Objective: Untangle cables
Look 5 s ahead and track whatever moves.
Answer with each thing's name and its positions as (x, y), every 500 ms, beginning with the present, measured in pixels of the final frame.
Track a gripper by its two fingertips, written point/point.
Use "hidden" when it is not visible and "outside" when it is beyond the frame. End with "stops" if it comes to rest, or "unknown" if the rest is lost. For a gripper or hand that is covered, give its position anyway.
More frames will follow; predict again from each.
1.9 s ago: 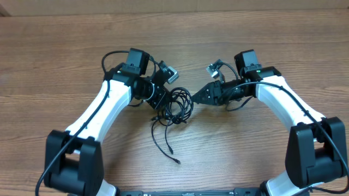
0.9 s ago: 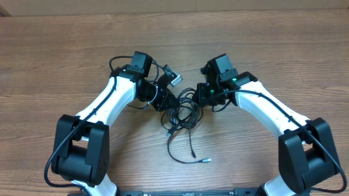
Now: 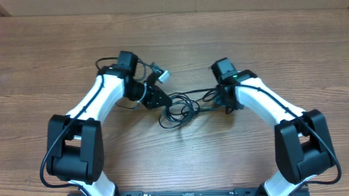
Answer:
black cable bundle: (184, 107) (183, 105) (183, 104) (183, 104) (182, 103) (181, 103) (180, 102) (179, 102) stops
robot's left gripper: (170, 101)/(170, 101) (163, 99)/(163, 99) (163, 99)/(163, 99) (163, 99)/(163, 99) (163, 99)/(163, 99) (163, 96)/(163, 96) (163, 96)/(163, 96) (161, 97)/(161, 97) stops
robot's right gripper: (225, 102)/(232, 103) (240, 101)/(250, 105) (234, 102)/(246, 106) (201, 98)/(212, 100) (180, 100)/(187, 101) (172, 103)/(178, 104) (169, 99)/(174, 100) (171, 98)/(171, 98) (168, 92)/(168, 92) (171, 86)/(172, 85) (181, 88)/(185, 85)

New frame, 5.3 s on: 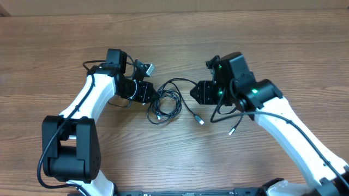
robot's left gripper: (158, 97)/(158, 97) (157, 97)/(157, 97) (157, 97)/(157, 97) (157, 97)/(157, 97) (157, 97)/(157, 97) (157, 97)/(157, 97) (158, 97)/(158, 97) (158, 96)/(159, 96) (159, 94)/(159, 94) (165, 104)/(165, 104) (167, 103)/(167, 103)
robot's right gripper: (192, 94)/(202, 94) (191, 111)/(206, 113) (191, 111)/(205, 107) (190, 119)/(198, 114) (194, 115)/(200, 111) (199, 115)/(199, 115) (195, 98)/(195, 98) (190, 97)/(190, 97) (185, 127)/(185, 127) (186, 125)/(190, 122) (192, 117)/(198, 116)

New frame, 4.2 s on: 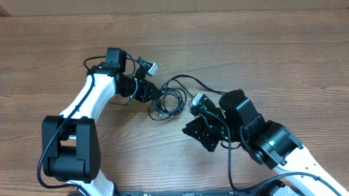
black cable bundle: (177, 99) (178, 102) (180, 106) (182, 110) (185, 108) (183, 107) (182, 109) (182, 109) (179, 107) (176, 106) (176, 105)
robot's left gripper: (161, 95)/(161, 95) (165, 104)/(166, 104) (168, 103)/(168, 103) (168, 106)/(168, 106) (171, 103)/(171, 103) (169, 102)/(169, 102) (168, 102)/(168, 102) (168, 103)/(168, 103) (165, 99)/(165, 99) stops
robot's right gripper: (184, 131)/(187, 127) (190, 120)/(195, 118) (190, 116)/(195, 115) (197, 104)/(207, 105) (201, 105)/(210, 109) (192, 111)/(198, 115) (189, 117)/(193, 119) (191, 121)/(195, 122) (201, 117)/(202, 117) (194, 120)/(206, 119) (194, 126)/(197, 124)

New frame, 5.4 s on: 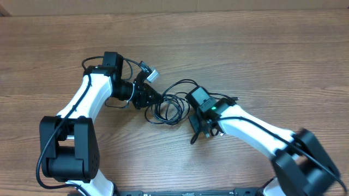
robot's right gripper: (200, 122)/(200, 122) (196, 102)/(196, 102) (195, 115)/(195, 115) (183, 125)/(183, 125) (182, 132)/(186, 130) (181, 140)/(201, 131) (190, 113)/(214, 112) (188, 106)/(210, 106) (194, 100)/(209, 102) (197, 109)/(205, 110) (193, 98)/(207, 99)

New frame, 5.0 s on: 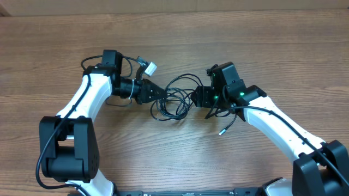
black cable bundle: (179, 100) (171, 93) (172, 91) (171, 91) (171, 91) (171, 90) (172, 88) (168, 98) (166, 105) stops
robot's left gripper: (166, 94)/(166, 94) (155, 87)/(155, 87) (156, 84)/(157, 85) (156, 84)/(157, 84) (157, 83)/(157, 83) (157, 83)/(157, 83) (148, 81)/(148, 81) (146, 86)/(147, 86) (146, 97)/(155, 96) (129, 104)/(137, 102) (134, 108)/(139, 108)
robot's right gripper: (193, 98)/(207, 99) (197, 88)/(211, 89) (195, 85)/(208, 86) (187, 96)/(198, 96) (178, 88)/(190, 87) (205, 91)/(212, 92) (250, 88)/(259, 91) (222, 91)/(235, 92) (201, 97)/(214, 98) (187, 104)/(199, 104) (180, 105)/(193, 104)

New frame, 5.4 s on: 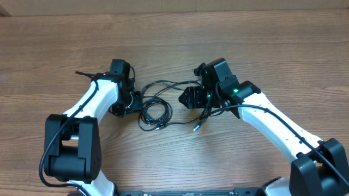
robot's left gripper: (130, 112)/(142, 110) (125, 113)/(148, 108) (125, 113)/(148, 108) (125, 113)/(148, 108) (125, 113)/(148, 108) (125, 113)/(148, 108) (125, 113)/(148, 108) (125, 113)/(148, 108) (125, 113)/(148, 108) (125, 111)/(148, 106) (139, 102)/(141, 102)
robot's right gripper: (181, 100)/(195, 99) (183, 95)/(198, 95) (184, 95)/(199, 95) (184, 95)/(201, 95) (184, 94)/(201, 94) (184, 95)/(201, 95) (184, 95)/(201, 94) (184, 95)/(202, 95) (183, 100)/(204, 101) (190, 101)/(197, 101) (193, 100)/(193, 100)

